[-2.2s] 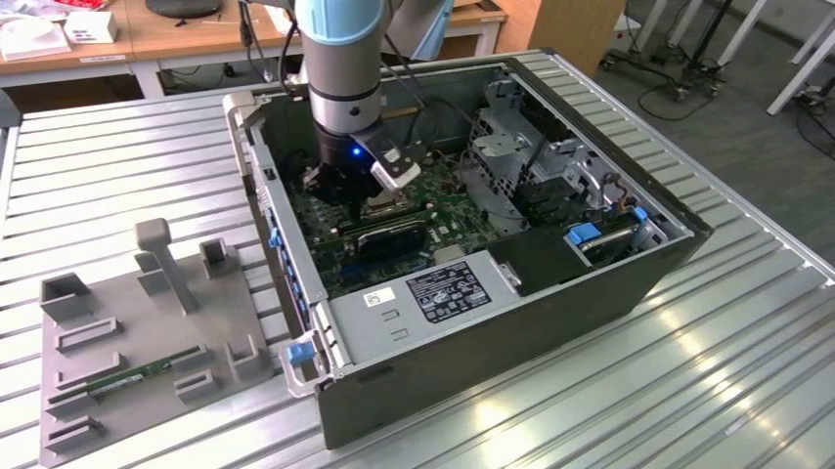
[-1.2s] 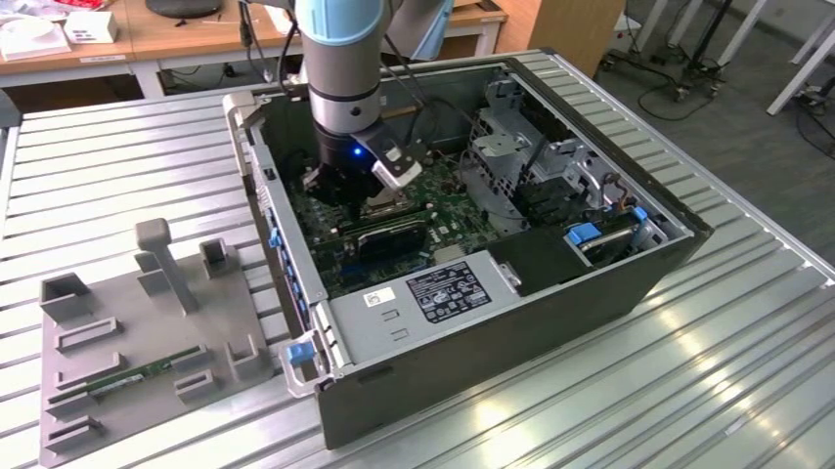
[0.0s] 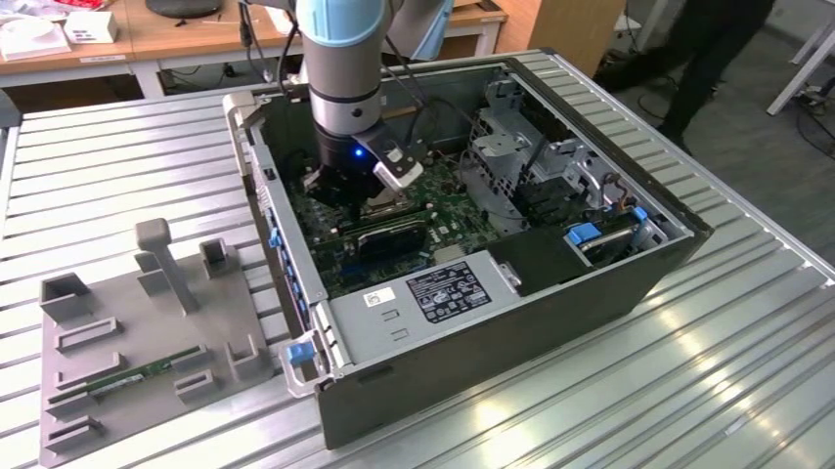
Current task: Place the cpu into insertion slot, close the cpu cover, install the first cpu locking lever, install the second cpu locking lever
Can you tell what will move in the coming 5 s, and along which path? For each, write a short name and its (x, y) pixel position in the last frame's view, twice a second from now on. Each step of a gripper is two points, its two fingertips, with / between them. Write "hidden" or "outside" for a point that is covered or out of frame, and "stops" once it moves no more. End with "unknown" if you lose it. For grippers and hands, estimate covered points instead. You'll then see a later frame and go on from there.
gripper: (357, 222)/(357, 222) (357, 222)/(357, 223) (357, 223)/(357, 223) (357, 222)/(357, 222) (357, 217)/(357, 217) (357, 212)/(357, 212) (357, 211)/(357, 211) (359, 210)/(358, 210) (364, 208)/(364, 209) (370, 207)/(370, 207) (376, 205)/(376, 205)

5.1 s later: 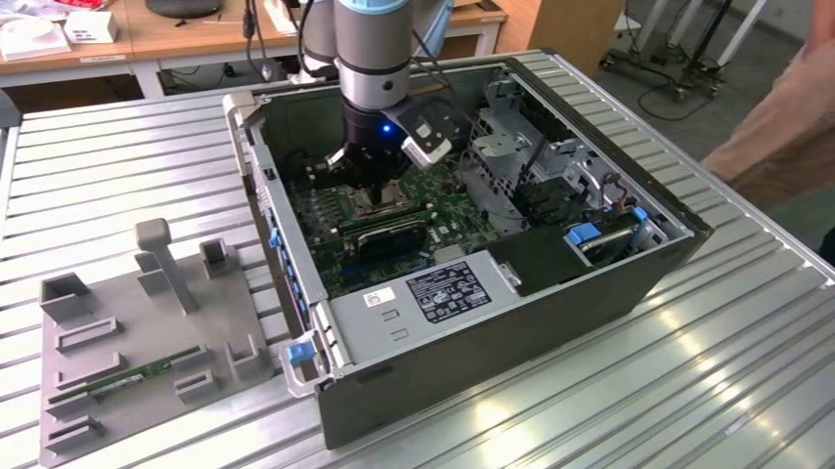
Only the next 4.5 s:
gripper: (377, 205)/(377, 205) (382, 203)/(381, 203) (385, 202)/(385, 202) (384, 198)/(383, 199) (382, 195)/(381, 195) (380, 192)/(380, 192) stops

